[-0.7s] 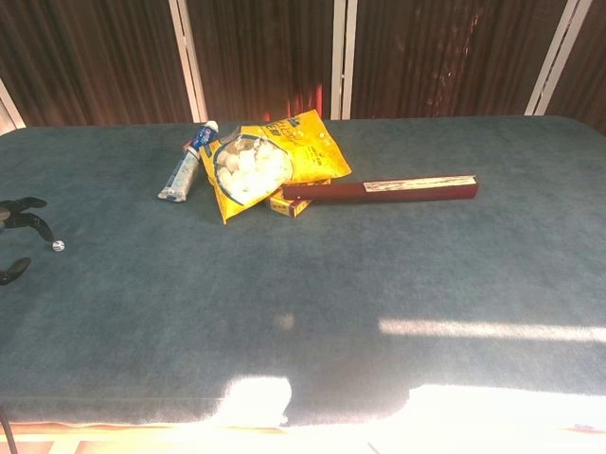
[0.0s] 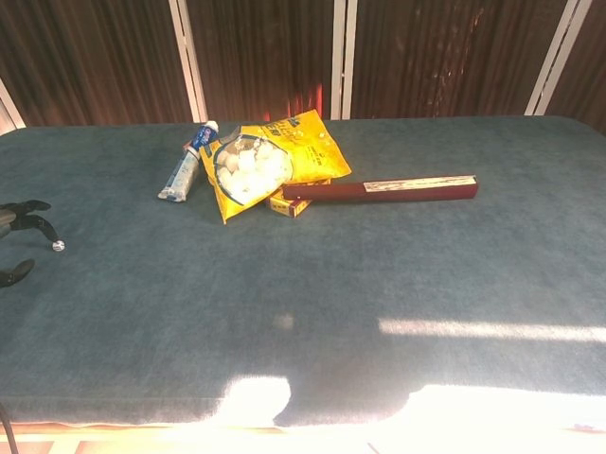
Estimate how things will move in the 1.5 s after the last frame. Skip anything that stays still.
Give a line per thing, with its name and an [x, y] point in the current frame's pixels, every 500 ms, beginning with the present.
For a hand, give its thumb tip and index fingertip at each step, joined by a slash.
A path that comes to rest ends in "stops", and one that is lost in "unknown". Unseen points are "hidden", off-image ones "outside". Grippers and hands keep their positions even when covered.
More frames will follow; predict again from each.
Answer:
robot hand: [32, 261]/[56, 241] [31, 263]/[55, 242] [25, 273]/[49, 252] outside

